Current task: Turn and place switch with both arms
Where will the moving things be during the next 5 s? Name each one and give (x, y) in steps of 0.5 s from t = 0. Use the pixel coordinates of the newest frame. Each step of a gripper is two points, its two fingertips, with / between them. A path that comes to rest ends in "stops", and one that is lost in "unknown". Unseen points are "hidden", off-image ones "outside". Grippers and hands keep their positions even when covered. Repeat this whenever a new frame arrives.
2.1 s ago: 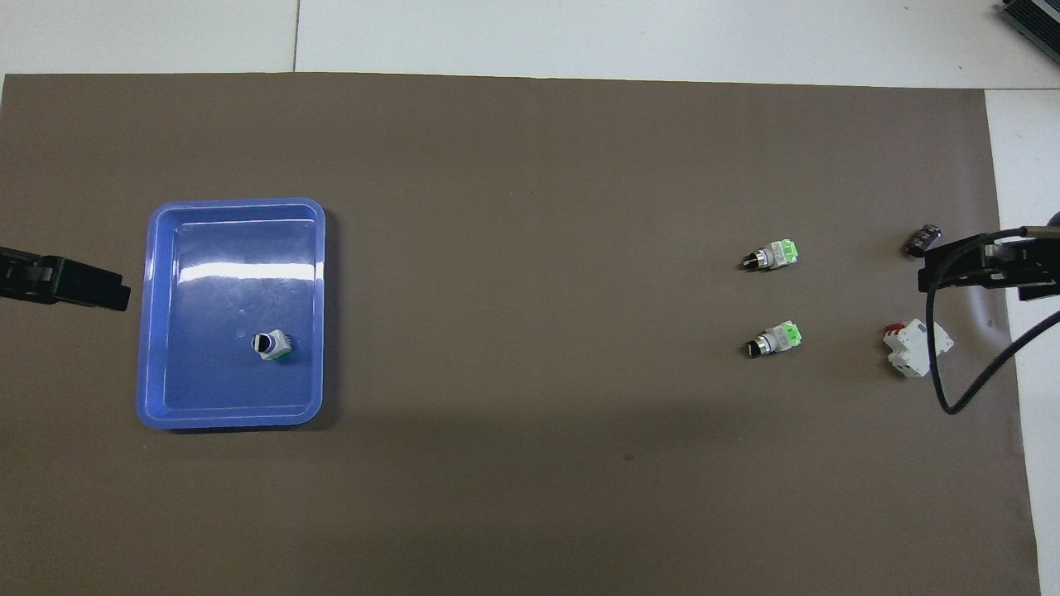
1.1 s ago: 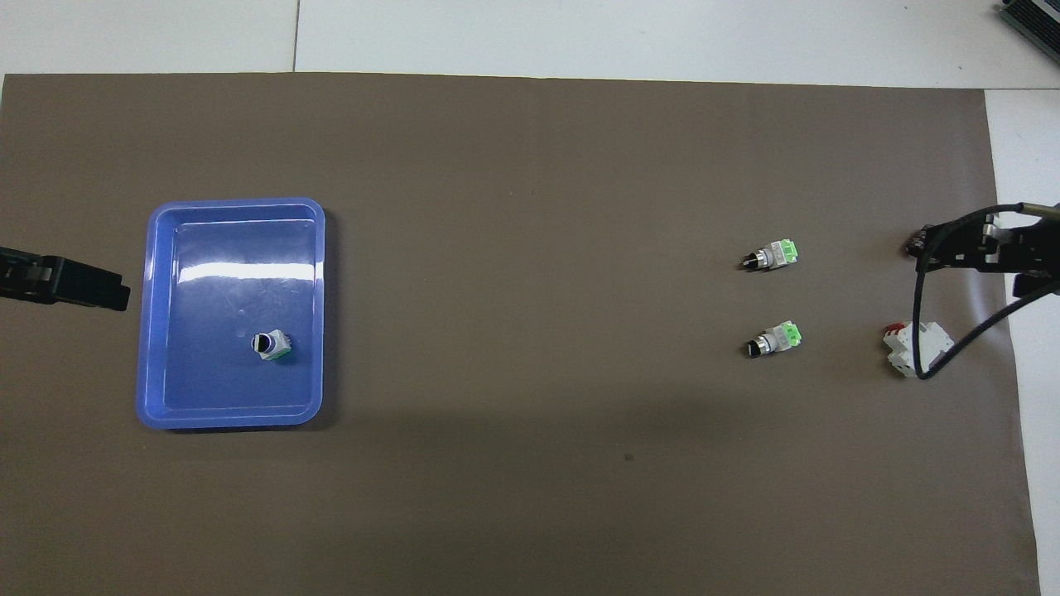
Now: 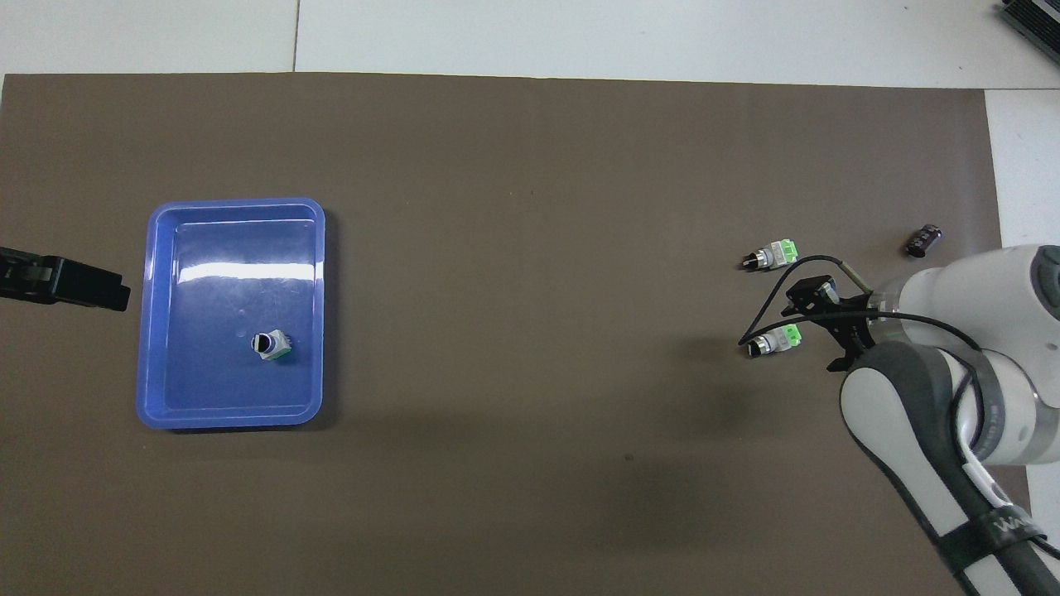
green and white rotary switch: (775, 339) (775, 339) (775, 339) (770, 347) (728, 340) (639, 314) (553, 296) (449, 280) (409, 289) stops
robot's left gripper: (117, 298)/(19, 287) (117, 298)/(19, 287) (117, 298)/(19, 287) (117, 298)/(19, 287) (117, 298)/(19, 287) (117, 298)/(19, 287) (117, 298)/(19, 287) (118, 304)/(20, 293) (120, 309)/(23, 299) (155, 299)/(89, 298) (202, 295)/(160, 292)
robot's right gripper: (830, 365)/(787, 314) (796, 366)/(764, 317) (788, 371)/(758, 322) (779, 359)/(765, 337) (737, 358)/(723, 332) (617, 329)/(610, 295) (545, 324)/(541, 284) (453, 310)/(450, 263) (403, 318)/(403, 272) stops

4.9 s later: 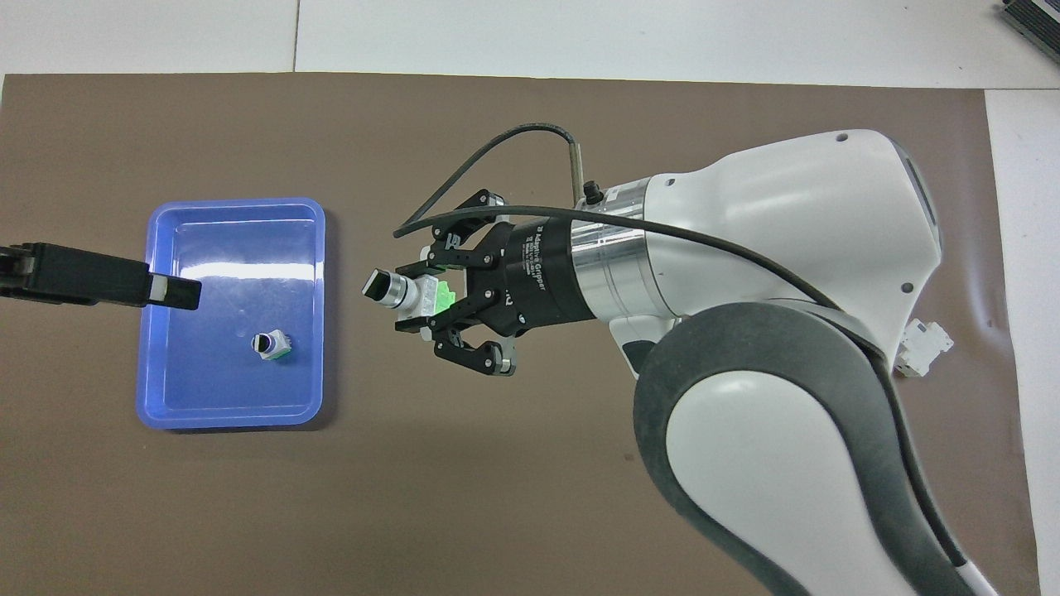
robot's left gripper: (191, 295)/(142, 294) (225, 257)/(189, 256) (267, 246)/(233, 246) (374, 265)/(335, 260) (381, 285)/(355, 280) (391, 295)/(367, 290) (382, 294)/(364, 290) (378, 272)/(361, 269) (391, 269)/(371, 266) (385, 286)/(374, 284) (378, 294)/(372, 294)

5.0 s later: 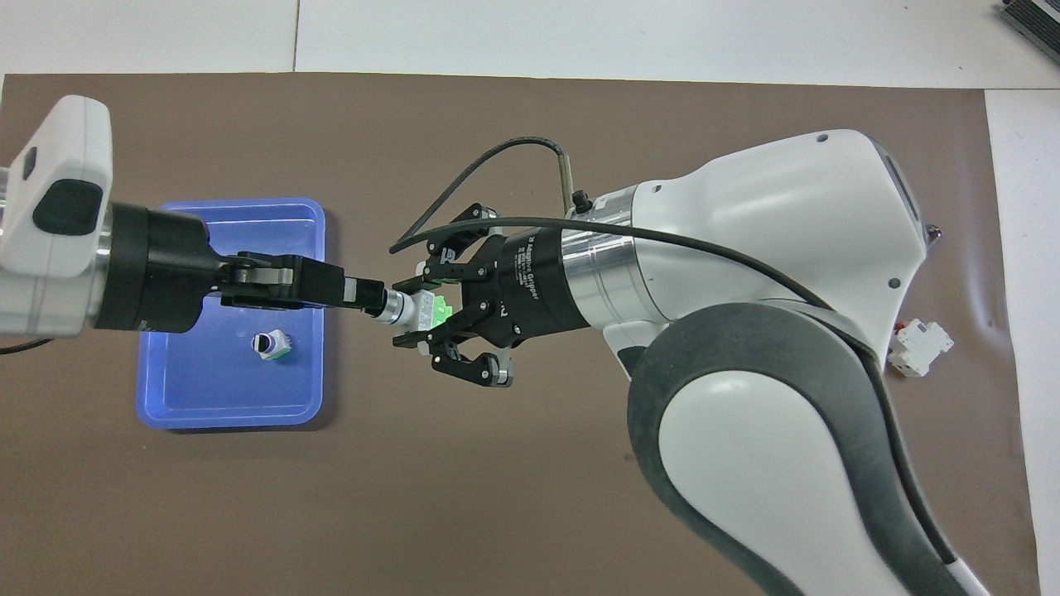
green and white rotary switch: (409, 308) (409, 311) (407, 312) (406, 309) (406, 306) (405, 307) (404, 308) (401, 311) (397, 314) (385, 316) (354, 310)
robot's left gripper: (378, 294)/(372, 294) (375, 295)/(369, 300) (369, 297)/(364, 304) (366, 293)/(363, 303) (365, 292)/(363, 304) (363, 294)/(363, 306) (361, 295)/(362, 307) (356, 298)/(358, 310) (353, 301)/(354, 312) (347, 306)/(349, 318) (309, 297)/(311, 309)
robot's right gripper: (401, 337)/(400, 292) (401, 341)/(399, 295) (397, 343)/(395, 295) (397, 339)/(396, 291) (397, 337)/(396, 288) (397, 338)/(395, 289) (396, 338)/(394, 289) (392, 340)/(390, 291) (389, 342)/(387, 294) (383, 347)/(381, 299) (432, 360)/(426, 276)

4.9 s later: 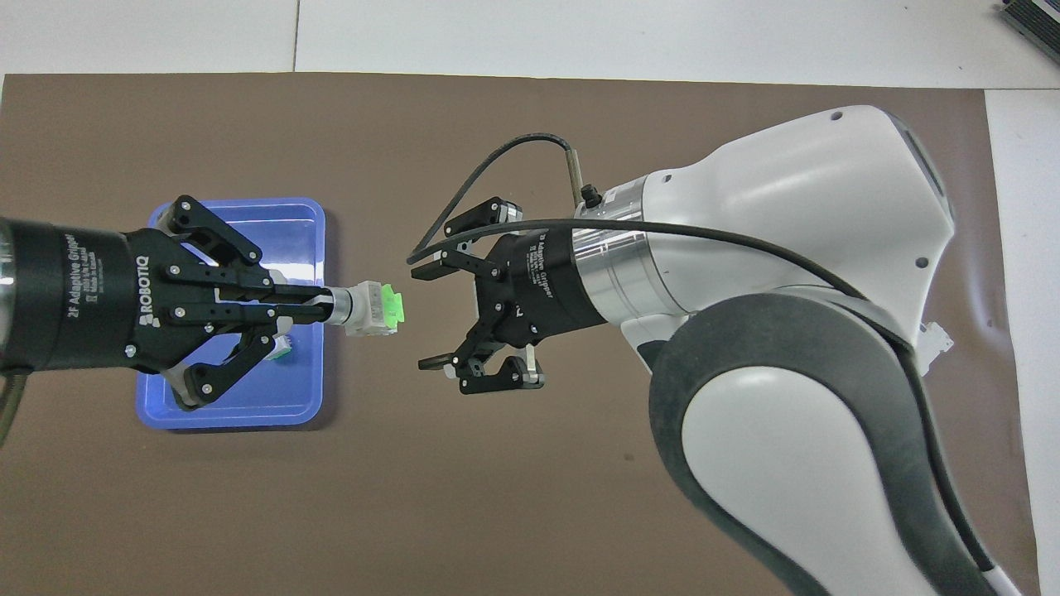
green and white rotary switch: (358, 308) (326, 329) (288, 341) (233, 338) (216, 346) (225, 369) (240, 365) stops
robot's left gripper: (314, 298)/(316, 310) (287, 317)/(288, 329) (258, 326)/(255, 334) (198, 328)/(193, 334) (190, 332)/(185, 337) (205, 360)/(200, 364) (219, 352)/(204, 359) (204, 316)/(156, 328) (145, 281)/(65, 277) (119, 239)/(23, 222) (119, 247)/(23, 231)
robot's right gripper: (422, 357)/(417, 281) (546, 360)/(527, 254) (679, 345)/(633, 253) (855, 293)/(780, 246) (929, 274)/(843, 248) (954, 277)/(866, 255) (986, 287)/(899, 268) (1005, 288)/(918, 275) (1006, 296)/(918, 284) stops

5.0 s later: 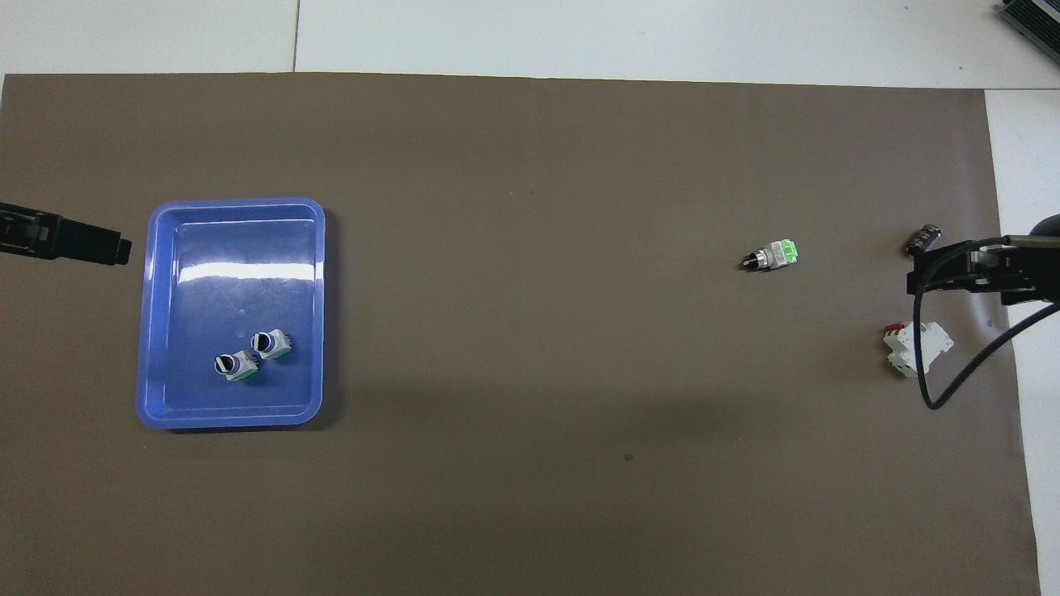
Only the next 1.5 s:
robot's left gripper: (119, 249)/(23, 233) (100, 259)/(1, 243) (132, 265)/(35, 245) (146, 265)/(47, 252)

